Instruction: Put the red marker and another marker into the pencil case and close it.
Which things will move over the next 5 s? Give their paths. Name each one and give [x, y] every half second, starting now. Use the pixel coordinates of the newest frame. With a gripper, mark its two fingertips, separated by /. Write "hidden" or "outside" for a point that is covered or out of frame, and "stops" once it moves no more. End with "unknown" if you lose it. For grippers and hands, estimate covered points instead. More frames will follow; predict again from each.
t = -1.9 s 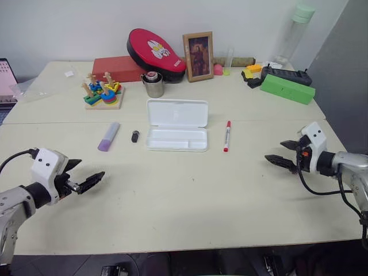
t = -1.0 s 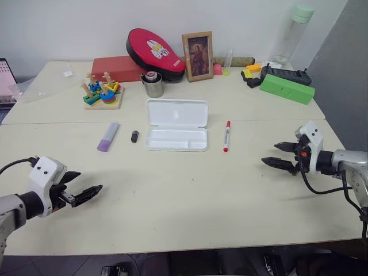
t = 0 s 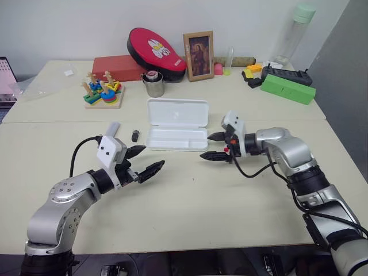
white plastic pencil case: [177, 125] [177, 125] [179, 124] [178, 137] [177, 150] [178, 151] stops
red marker: [227, 136] [227, 136] [227, 136] [227, 136] [228, 136] [229, 137] [230, 137] [235, 132] [241, 123] [200, 139] [171, 156]
left gripper: [146, 147]/[165, 161] [155, 136]/[175, 149] [153, 131]/[174, 144] [144, 138]/[164, 152] [150, 142]/[169, 160] [174, 131]/[193, 150] [199, 119]/[217, 141] [202, 113]/[221, 134] [196, 108]/[215, 128] [148, 130]/[171, 145] [112, 146]/[136, 156]
right gripper: [207, 137]/[200, 155] [189, 144]/[183, 162] [189, 146]/[186, 154] [190, 160]/[188, 164] [198, 167]/[195, 171] [217, 155]/[206, 158] [235, 142]/[218, 145] [239, 136]/[226, 139] [242, 126]/[234, 132] [202, 138]/[198, 145] [172, 148]/[171, 157]

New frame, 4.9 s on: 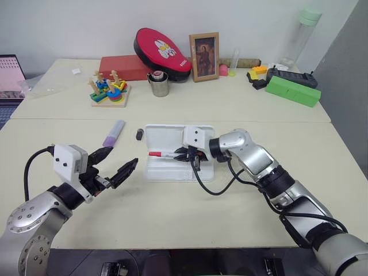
purple highlighter marker: [114, 134] [114, 134] [114, 134] [115, 134] [139, 130] [168, 125] [173, 156] [168, 173] stops
left gripper: [114, 147]/[138, 158] [102, 140]/[128, 147] [93, 138]/[118, 142] [103, 142]/[120, 144] [125, 137]/[137, 142] [151, 129]/[158, 139] [156, 155]/[160, 166] [152, 168]/[154, 182] [156, 137]/[164, 160] [133, 137]/[149, 149] [124, 134]/[143, 140]
right gripper: [174, 152]/[173, 158] [166, 131]/[161, 151] [160, 107]/[151, 135] [162, 96]/[150, 124] [179, 100]/[169, 128] [199, 108]/[194, 135] [210, 115]/[204, 142] [213, 121]/[206, 148] [212, 121]/[204, 148] [202, 103]/[192, 129] [197, 91]/[185, 117]

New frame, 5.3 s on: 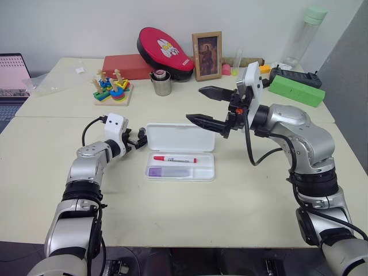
white plastic pencil case: [181, 152] [181, 152] [182, 152] [181, 153] [179, 153] [179, 153] [179, 153] [177, 153] [177, 156] [176, 166] [177, 166]
small black USB drive: [141, 133] [141, 133] [144, 102] [177, 135] [198, 171] [200, 172] [200, 172] [200, 172] [200, 172] hidden hidden
left gripper: [131, 130]/[147, 137] [139, 131]/[145, 133] [142, 102]/[148, 104] [175, 133]/[180, 138] [197, 165]/[202, 175] [201, 162]/[207, 180] [193, 151]/[202, 173] [141, 121]/[162, 134] [130, 128]/[153, 142] [134, 137]/[155, 152] [131, 139]/[152, 151]
right gripper: [198, 90]/[186, 116] [199, 91]/[186, 117] [204, 90]/[194, 116] [220, 107]/[211, 133] [226, 120]/[218, 145] [225, 122]/[217, 147] [220, 117]/[211, 139] [198, 97]/[191, 105] [186, 128]/[184, 130] [187, 152]/[185, 155] [194, 142]/[192, 145]

